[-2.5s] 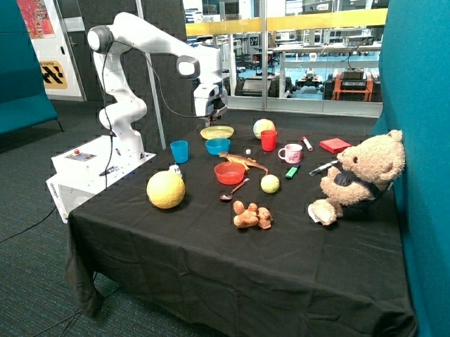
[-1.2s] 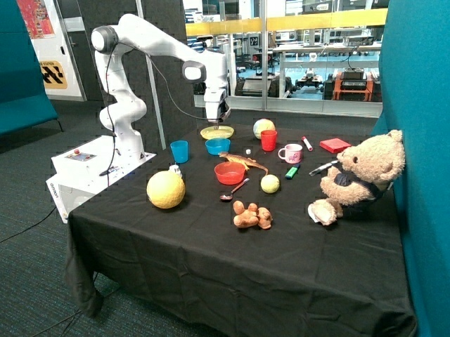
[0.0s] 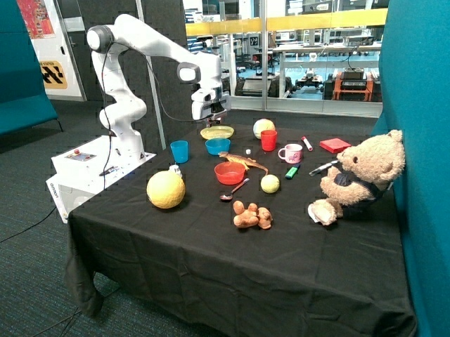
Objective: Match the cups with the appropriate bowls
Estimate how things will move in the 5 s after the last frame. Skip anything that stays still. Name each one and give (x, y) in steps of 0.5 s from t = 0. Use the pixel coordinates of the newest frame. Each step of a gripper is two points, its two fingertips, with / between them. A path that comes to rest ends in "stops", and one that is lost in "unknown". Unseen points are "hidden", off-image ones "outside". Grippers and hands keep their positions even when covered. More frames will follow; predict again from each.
gripper: (211, 127)/(218, 124) (220, 121)/(227, 118) (230, 118)/(236, 115) (241, 116)/(247, 114) (247, 121)/(253, 118) (252, 124)/(258, 121) (256, 127)/(262, 124) (258, 132)/(265, 129) (259, 136)/(265, 133) stops

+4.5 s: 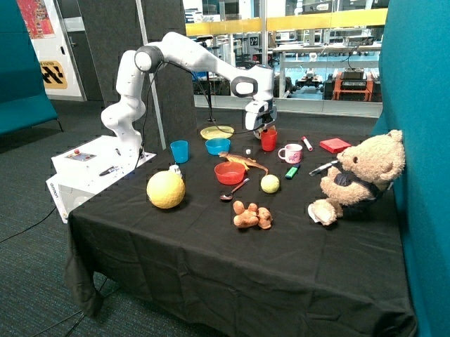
red plastic cup: (269, 140) (269, 140) (269, 140) (268, 140) (268, 139) (266, 139) (262, 136) (255, 131) (244, 129) (233, 132) (224, 139)
gripper: (260, 136)/(266, 133) (262, 137)/(267, 134) (262, 140)/(267, 136) (262, 142)/(267, 139) (264, 140)/(265, 140) (263, 140)/(263, 140) (259, 136)/(259, 136) (252, 130)/(253, 130) (239, 126)/(240, 126) (228, 131)/(228, 131) (216, 139)/(216, 139)

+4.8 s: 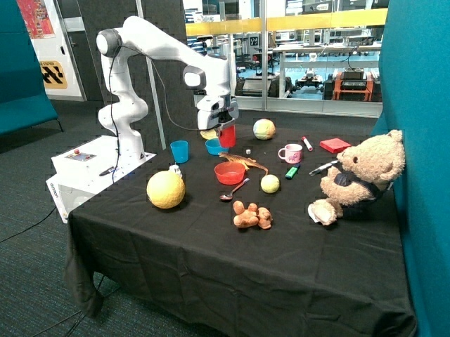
red plastic cup: (227, 136) (219, 144) (221, 151) (224, 159) (226, 164) stops
gripper: (221, 136)/(221, 135) (212, 143)/(212, 142) (213, 150)/(214, 150) (216, 158)/(216, 158) (218, 165)/(219, 164) (220, 166)/(220, 165) (218, 167)/(219, 166) (218, 166)/(218, 166) (217, 165)/(218, 165) (213, 166)/(217, 163) (208, 168)/(220, 159)

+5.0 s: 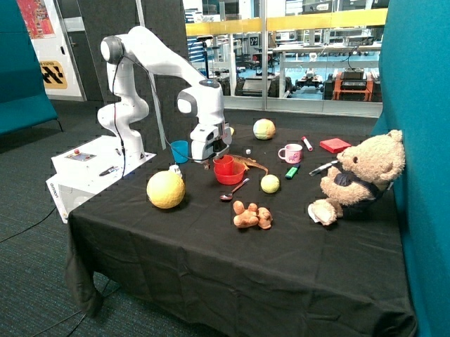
gripper: (208, 168)/(220, 159) (209, 163)/(220, 154) (207, 150)/(215, 143) (200, 143)/(206, 137) (194, 141)/(198, 137) (189, 140)/(192, 136) (185, 139)/(187, 135) (177, 140)/(180, 137) (175, 143)/(178, 139) (173, 145)/(176, 141) (173, 148)/(176, 144)

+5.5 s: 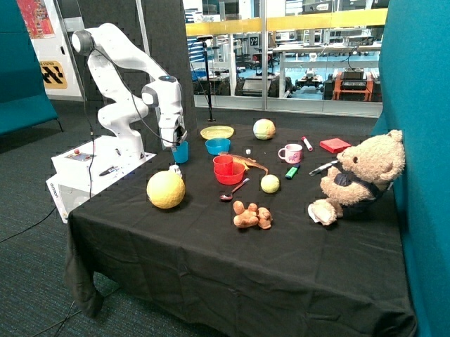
blue plastic cup: (180, 152) (180, 152) (180, 152) (180, 152) (181, 151) (185, 146) (193, 140) (200, 137) (206, 136) (212, 136) (216, 139)
gripper: (176, 150)/(178, 146) (176, 152)/(178, 148) (177, 151)/(178, 151) (178, 151)/(178, 151) (179, 150)/(179, 150) (181, 146)/(181, 145) (191, 139)/(191, 139) (199, 135)/(199, 135) (207, 132)/(207, 131) (212, 132)/(212, 132) (216, 136)/(216, 136)

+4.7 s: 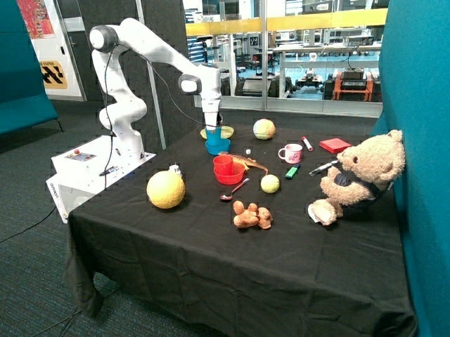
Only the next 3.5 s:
gripper: (214, 134)/(214, 134) (218, 138)/(218, 138) (219, 140)/(219, 140) (218, 142)/(219, 140) (218, 142)/(218, 140) (217, 137)/(217, 135) (212, 129)/(212, 127) (203, 130)/(204, 125)

